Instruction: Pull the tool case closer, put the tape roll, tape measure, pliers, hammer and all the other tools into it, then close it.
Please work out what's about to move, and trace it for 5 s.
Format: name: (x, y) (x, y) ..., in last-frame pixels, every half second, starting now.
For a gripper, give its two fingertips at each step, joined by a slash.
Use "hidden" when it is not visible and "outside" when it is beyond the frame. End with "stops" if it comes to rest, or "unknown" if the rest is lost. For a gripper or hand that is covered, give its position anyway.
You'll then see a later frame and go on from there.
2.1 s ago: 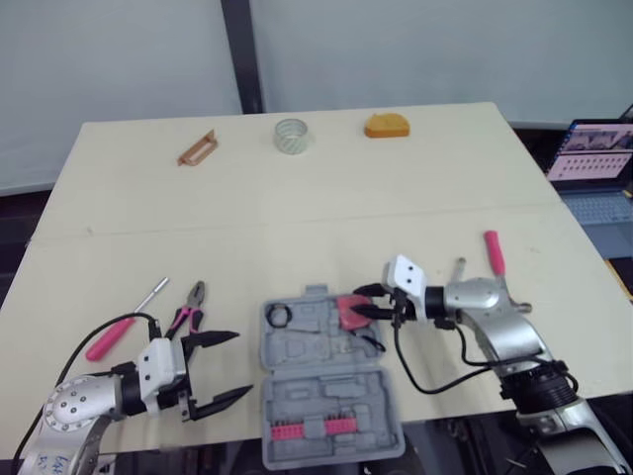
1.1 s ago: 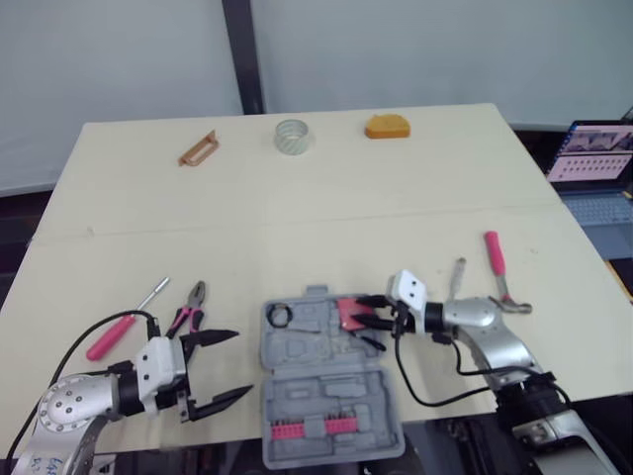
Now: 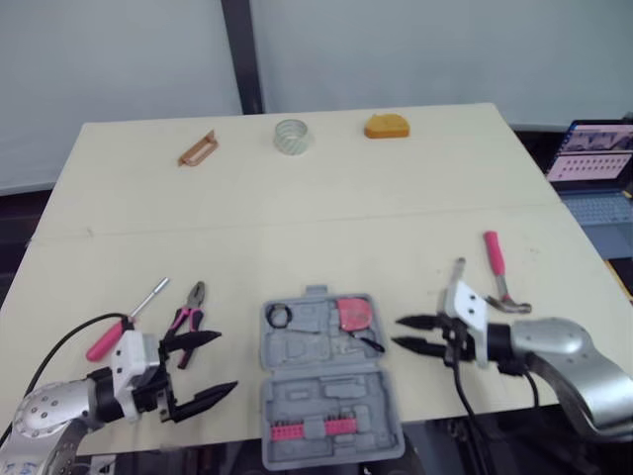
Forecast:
pink and black pliers: (187, 321) (191, 320) (192, 319) (195, 319) (195, 319) (195, 319) (195, 319) (198, 318) (200, 317) (221, 313) (275, 319)
clear tester screwdriver: (455, 285) (461, 287) (462, 287) (465, 289) (465, 289) (465, 289) (468, 291) (468, 291) (468, 291) (468, 291) hidden
left gripper: (222, 333)/(238, 382) (205, 364)/(226, 413) (205, 361)/(227, 411) (209, 352)/(234, 397) (185, 342)/(226, 360) (150, 306)/(196, 310) (178, 317)/(218, 324) (184, 311)/(220, 318) (190, 307)/(216, 310) (225, 300)/(242, 311) (285, 304)/(293, 325)
right gripper: (395, 322)/(391, 338) (432, 352)/(421, 396) (437, 355)/(425, 400) (431, 346)/(419, 391) (408, 312)/(403, 368) (411, 304)/(404, 357) (412, 308)/(404, 359) (417, 309)/(407, 361) (421, 317)/(410, 368) (417, 289)/(406, 341) (385, 285)/(375, 333)

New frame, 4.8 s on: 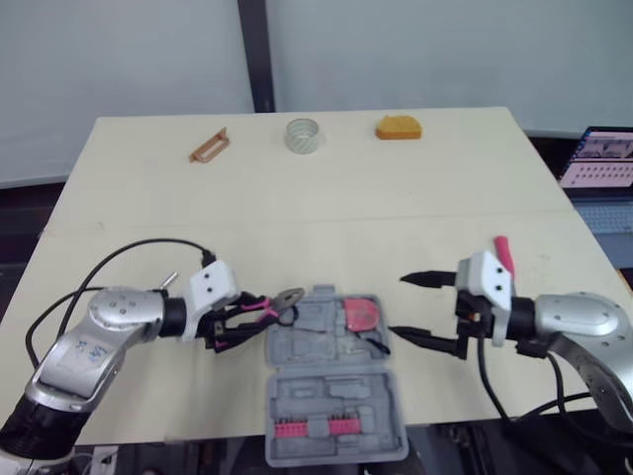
pink tape measure: (363, 315) (358, 314) (358, 314) (358, 314) (358, 314) (358, 314) (358, 314) (357, 313) (354, 313) stops
pink and black pliers: (257, 315) (303, 326) (308, 326) (307, 324) (308, 324) (309, 326) (307, 329) (307, 332) (309, 336) (310, 339) (308, 343)
left gripper: (266, 299)/(277, 318) (313, 311)/(316, 335) (322, 312)/(325, 337) (320, 310)/(323, 335) (321, 310)/(324, 336) (322, 309)/(324, 338) (317, 293)/(316, 335) (288, 298)/(289, 347) (244, 315)/(249, 367) (201, 333)/(209, 387) (197, 336)/(206, 391)
right gripper: (400, 279)/(388, 328) (363, 294)/(355, 342) (339, 294)/(335, 344) (333, 297)/(331, 348) (329, 305)/(328, 351) (329, 316)/(328, 336) (329, 318)/(328, 338) (329, 320)/(328, 340) (331, 323)/(330, 342) (333, 325)/(332, 344) (330, 329)/(329, 347)

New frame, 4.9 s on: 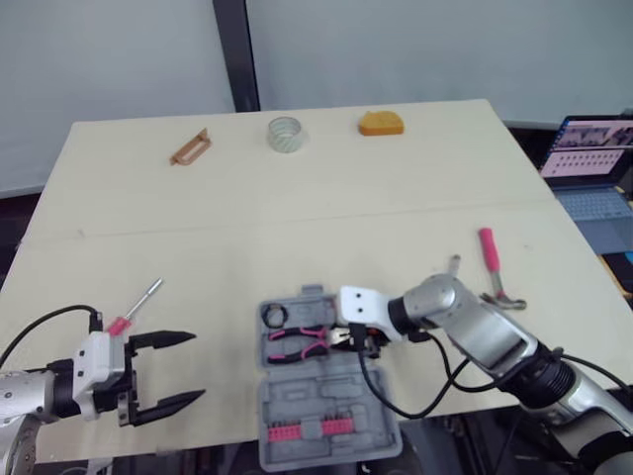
left gripper: (197, 335)/(206, 391) (199, 337)/(208, 392) (202, 335)/(211, 389) (206, 332)/(215, 386) (210, 331)/(219, 384) (212, 331)/(221, 385) (212, 332)/(222, 386) (212, 333)/(222, 387) (213, 334)/(223, 388) stops
right gripper: (331, 329)/(330, 346) (325, 331)/(324, 350) (323, 332)/(322, 352) (321, 323)/(320, 355) (315, 330)/(314, 349) (311, 338)/(311, 344) (309, 338)/(309, 344) (307, 338)/(307, 343) (307, 340)/(307, 345) (314, 344)/(314, 349) (306, 353)/(306, 358)

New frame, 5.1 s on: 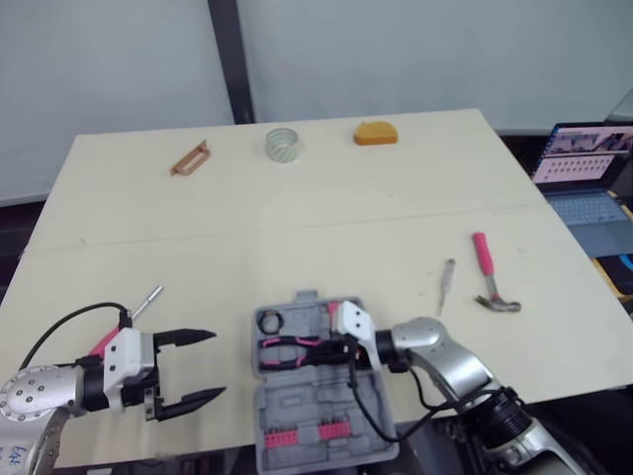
pink tape measure: (344, 318) (344, 318) (345, 317) (346, 316) (347, 316) (349, 316) (350, 316) (351, 315) (348, 314) (349, 310) (351, 302)
pink and black pliers: (303, 352) (303, 352) (303, 352) (303, 351) (304, 350) (306, 350) (307, 349) (308, 349) (306, 349) (307, 344) (309, 334)
grey tool case: (322, 386) (322, 386) (322, 386) (322, 386) (323, 386) (324, 385) (326, 384) (326, 384) (325, 383) (326, 378) (328, 368)
left gripper: (217, 334)/(226, 388) (217, 336)/(226, 389) (218, 335)/(228, 387) (221, 331)/(232, 383) (226, 336)/(235, 381) (233, 354)/(239, 381) (241, 371)/(243, 382) (251, 377)/(251, 381) (261, 376)/(261, 380) (269, 370)/(268, 373) (274, 359)/(273, 362)
right gripper: (304, 355)/(304, 360) (303, 355)/(303, 360) (317, 348)/(317, 355) (342, 336)/(340, 346) (363, 334)/(361, 345) (379, 347)/(378, 355) (395, 361)/(395, 366) (391, 360)/(391, 364) (378, 357)/(378, 361) (374, 356)/(374, 359) (374, 347)/(374, 350)

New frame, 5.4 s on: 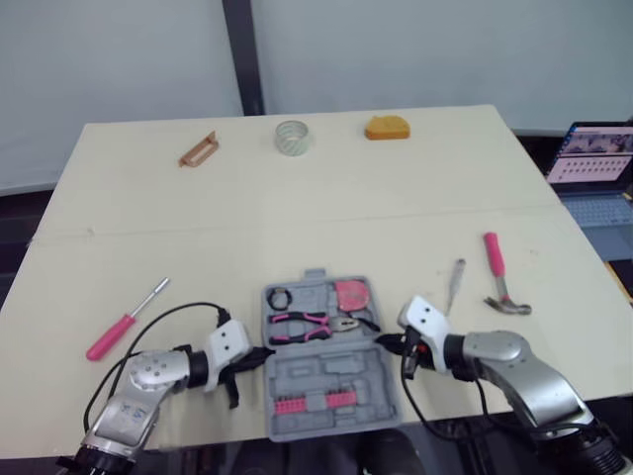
pink tape measure: (352, 295) (351, 287) (347, 284) stops
pink and black pliers: (311, 327) (309, 317) (306, 312) (305, 309) (304, 307) (304, 305) (305, 310) stops
grey tool case: (328, 358) (324, 346) (321, 341) (320, 338) (320, 335) (319, 332) (320, 338) stops
left gripper: (276, 350)/(275, 353) (274, 339)/(273, 342) (271, 333)/(270, 336) (270, 330)/(269, 333) (269, 328)/(268, 331) (269, 326)/(268, 329) (262, 332)/(261, 335) (233, 337)/(242, 355) (199, 348)/(226, 390) (189, 359)/(219, 401) (192, 352)/(222, 394)
right gripper: (375, 338)/(375, 341) (371, 331)/(371, 334) (366, 326)/(366, 329) (364, 322)/(364, 325) (364, 319)/(364, 322) (363, 317)/(363, 320) (378, 318)/(378, 321) (407, 319)/(401, 336) (420, 336)/(405, 376) (421, 341)/(410, 385) (421, 340)/(410, 385)

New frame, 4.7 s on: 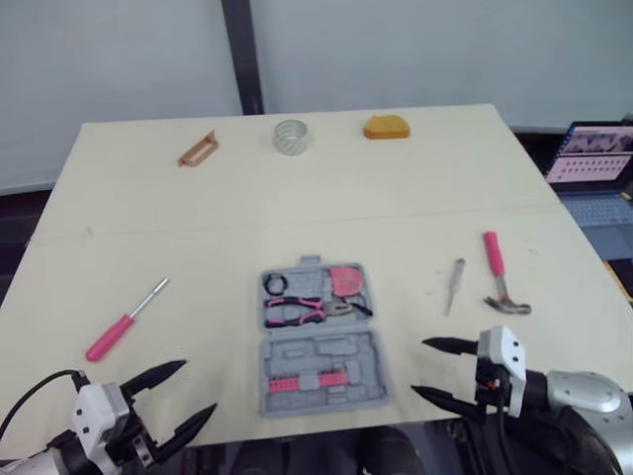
left gripper: (187, 361)/(218, 403) (196, 346)/(226, 389) (195, 352)/(223, 397) (189, 333)/(222, 370) (237, 345)/(253, 402) (250, 331)/(265, 388) (252, 317)/(269, 371) (251, 316)/(269, 369) (251, 315)/(269, 368) (249, 317)/(268, 368) (247, 320)/(265, 371)
right gripper: (421, 341)/(410, 386) (421, 339)/(409, 385) (418, 338)/(405, 383) (421, 321)/(404, 361) (438, 311)/(413, 347) (474, 288)/(435, 307) (478, 280)/(437, 285) (472, 281)/(434, 282) (465, 281)/(431, 278) (458, 280)/(434, 279) (451, 277)/(439, 282)

